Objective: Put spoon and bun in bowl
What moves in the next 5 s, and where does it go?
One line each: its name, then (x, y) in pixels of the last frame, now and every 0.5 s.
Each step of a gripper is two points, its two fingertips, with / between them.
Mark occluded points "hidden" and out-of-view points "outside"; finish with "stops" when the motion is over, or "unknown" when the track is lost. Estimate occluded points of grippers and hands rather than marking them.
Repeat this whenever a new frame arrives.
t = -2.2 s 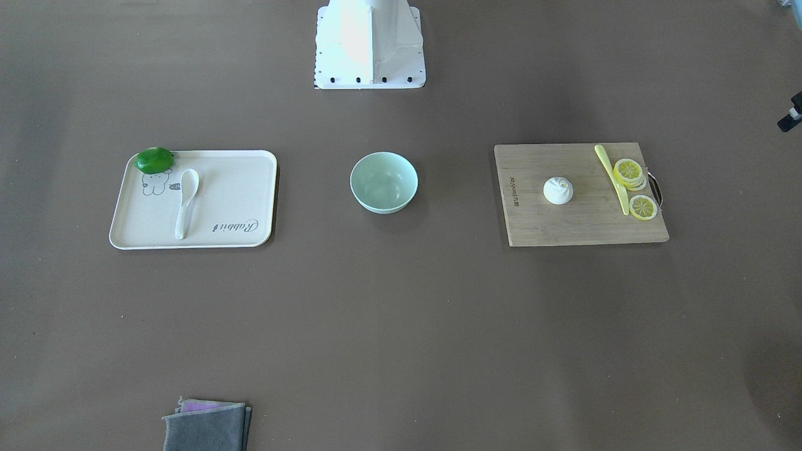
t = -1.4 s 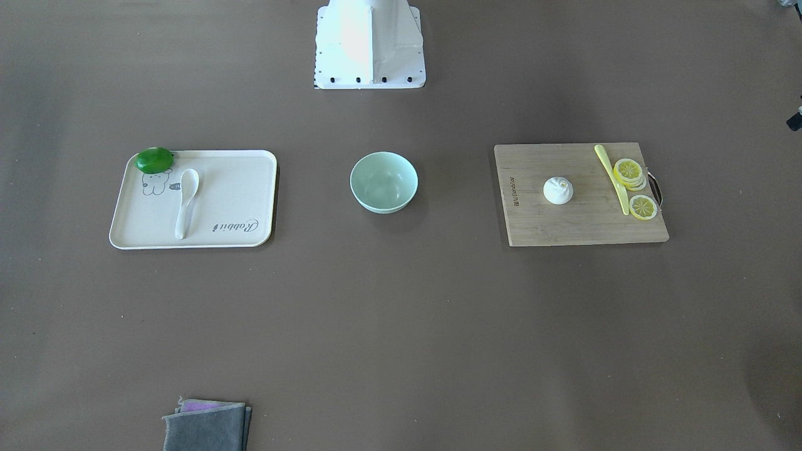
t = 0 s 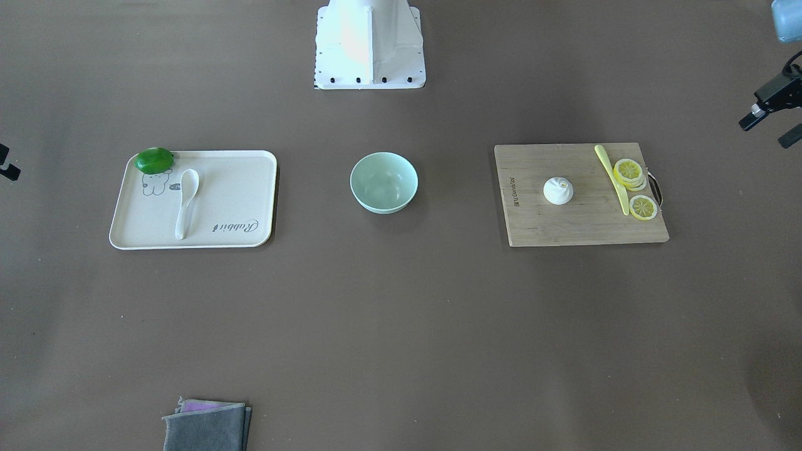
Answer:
white ceramic spoon: (187, 200) (187, 200) (187, 200) (187, 200) (188, 202) (194, 204) (256, 208) (343, 181) (380, 192) stops
robot's left gripper: (778, 145)/(741, 129) (692, 176)/(656, 164) (639, 192)/(603, 184) (631, 194)/(595, 186) (631, 193)/(595, 186) (632, 193)/(596, 185) (628, 190)/(593, 182) (625, 190)/(590, 182) (615, 187)/(578, 179) (591, 188)/(554, 182) (577, 189)/(550, 185)
robot's right gripper: (23, 176)/outside (121, 181)/(81, 185) (183, 187)/(149, 190) (198, 201)/(166, 203) (196, 206)/(176, 207) (198, 209)/(195, 209) (260, 209)/(257, 209) (351, 188)/(348, 187) (381, 188)/(372, 184) (371, 205)/(340, 188) (343, 217)/(311, 199)

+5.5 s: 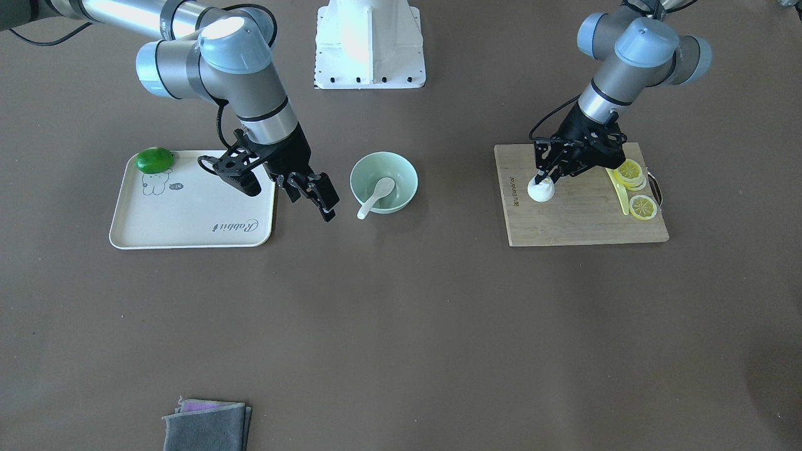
white steamed bun: (540, 189) (481, 184) (423, 178) (380, 174) stops
robot's left gripper: (547, 186)/(537, 184) (441, 164)/(432, 161) (388, 150)/(375, 144) (429, 164)/(389, 149) (542, 197)/(499, 184) (711, 194)/(664, 178) outside/(760, 146) outside/(776, 144) outside/(789, 143) outside outside
robot's right gripper: (330, 218)/(298, 201) (260, 207)/(227, 191) (227, 205)/(194, 189) (216, 203)/(181, 188) (161, 194)/(121, 184) (44, 181)/outside outside outside outside outside outside

